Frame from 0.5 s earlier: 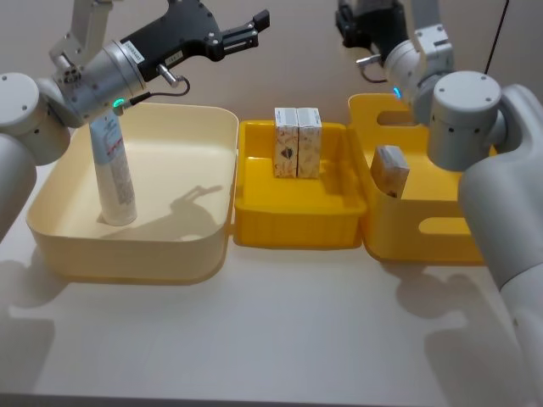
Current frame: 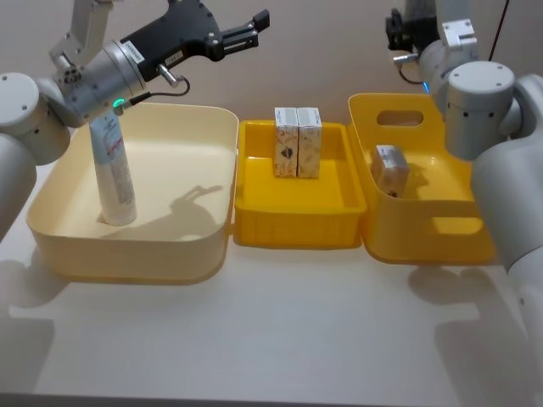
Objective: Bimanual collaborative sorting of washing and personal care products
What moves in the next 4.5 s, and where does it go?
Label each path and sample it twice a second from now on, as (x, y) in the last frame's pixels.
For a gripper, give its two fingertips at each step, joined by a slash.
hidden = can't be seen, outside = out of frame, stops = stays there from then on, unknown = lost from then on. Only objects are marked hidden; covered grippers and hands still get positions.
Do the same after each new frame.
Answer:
white and light blue tube: (428, 55) (431, 78) (434, 101) (436, 124) (430, 132) (423, 141) (419, 144) (413, 143) (404, 142) (395, 140)
robot's right gripper: (398, 15)/(425, 9) (416, 58)/(449, 51) (412, 79)/(465, 69) (413, 84)/(465, 73) (403, 95)/(451, 79) (392, 117)/(435, 96) (387, 132)/(426, 111) (388, 138)/(427, 116) stops

